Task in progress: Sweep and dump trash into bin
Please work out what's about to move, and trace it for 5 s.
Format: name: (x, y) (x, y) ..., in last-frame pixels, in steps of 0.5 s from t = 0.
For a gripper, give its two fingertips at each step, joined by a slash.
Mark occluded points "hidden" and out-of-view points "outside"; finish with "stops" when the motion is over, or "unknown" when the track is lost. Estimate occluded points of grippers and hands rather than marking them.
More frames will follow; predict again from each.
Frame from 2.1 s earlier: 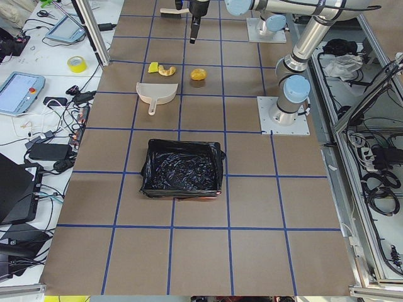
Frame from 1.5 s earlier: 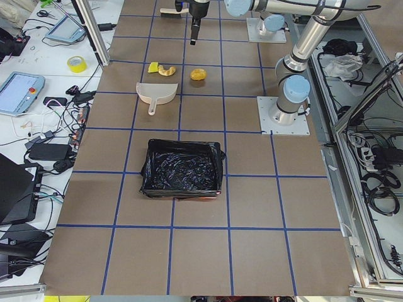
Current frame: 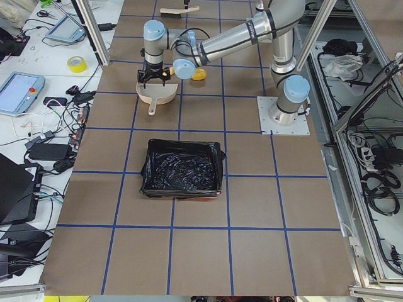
hand brush with black bristles: (177, 12) (177, 12) (177, 12) (176, 9) (174, 12) (170, 21) (166, 31) (165, 44) (167, 54) (169, 61) (170, 68)
robot's left gripper: (146, 87)/(163, 85) (138, 99)/(155, 101) (141, 104)/(158, 106) (144, 106)/(160, 106) (148, 107)/(159, 107) stops
robot's right gripper: (186, 11)/(188, 5) (189, 15)/(190, 9) (190, 16)/(191, 12) (190, 14)/(190, 12) (189, 8)/(189, 6) (186, 16)/(186, 15) (181, 32)/(181, 30) (180, 46)/(180, 44) (181, 57)/(181, 55) (182, 63)/(182, 61) (182, 70)/(183, 68)

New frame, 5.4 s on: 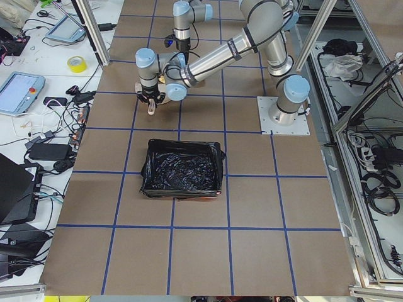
beige dustpan: (155, 95) (157, 96) (160, 97) (162, 97) (176, 97) (189, 97) (200, 96) (200, 96) (200, 96) (196, 97) (193, 104)
hand brush with black bristles: (170, 73) (169, 66) (168, 59) (168, 52) (179, 56) (190, 60) (199, 64) (199, 72) (198, 79) (192, 74) (185, 62)
curved bread piece: (166, 81) (167, 84) (169, 87) (171, 90) (186, 89) (201, 88) (213, 88) (212, 88) (212, 88) (209, 89) (207, 90)
yellow-orange potato-like lump: hidden hidden hidden hidden hidden hidden (198, 76) (196, 84) (195, 93) (192, 93) (190, 99)
robot's left gripper: (150, 107)/(156, 107) (150, 107)/(156, 107) (150, 107)/(156, 107) (158, 110)/(164, 110) (183, 105)/(189, 105) (198, 106)/(204, 107) (198, 109)/(203, 109) (197, 109)/(203, 109) (197, 109)/(203, 109) (195, 109)/(201, 109) (191, 116)/(198, 115)
robot's right gripper: (184, 73)/(185, 71) (184, 80)/(185, 78) (182, 79)/(183, 77) (183, 56)/(184, 53) (204, 42)/(204, 39) (214, 52)/(214, 50) (214, 64)/(215, 62) (213, 72)/(214, 69) (215, 79)/(216, 77) (212, 78)/(213, 76) (200, 62)/(201, 60)

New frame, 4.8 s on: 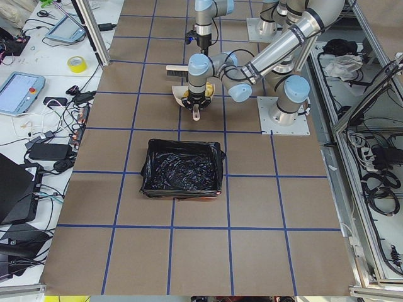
beige dustpan: (193, 98) (191, 114) (189, 130) (187, 143) (185, 154) (184, 164) (171, 151) (146, 113) (144, 93) (147, 90) (150, 91)
hand brush with black bristles: (188, 70) (180, 45) (172, 20) (169, 8) (171, 8) (172, 9) (174, 10) (175, 11) stops
curved bread piece: (207, 90) hidden hidden hidden hidden hidden hidden (203, 171) stops
yellow-orange potato-like lump: (191, 94) (188, 109) (186, 124) (181, 136) (174, 144) (167, 152) (164, 155) stops
robot's left gripper: (192, 112)/(198, 112) (189, 121)/(196, 120) (189, 141)/(197, 140) (193, 167)/(202, 166) (189, 181)/(198, 181) (181, 177)/(192, 177) (153, 151)/(163, 154) (134, 114)/(142, 117) (140, 99)/(147, 100) (141, 101)/(148, 102) (144, 104)/(150, 105)
robot's right gripper: (204, 71)/(205, 69) (193, 40)/(194, 38) (184, 14)/(184, 12) (181, 5)/(182, 3) (182, 8)/(183, 6) (185, 11)/(185, 8) (187, 12)/(187, 10) stops

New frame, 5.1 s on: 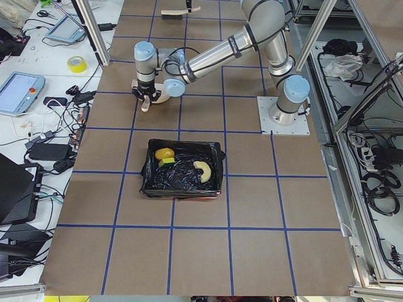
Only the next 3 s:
robot's left gripper: (144, 104)/(151, 105) (148, 106)/(154, 106) (149, 106)/(156, 106) (148, 88)/(163, 89) (177, 69)/(193, 62) (195, 56)/(203, 45) (194, 50)/(194, 37)
robot's right gripper: (189, 15)/(189, 12) (188, 13)/(188, 9) (185, 4)/outside outside outside outside outside

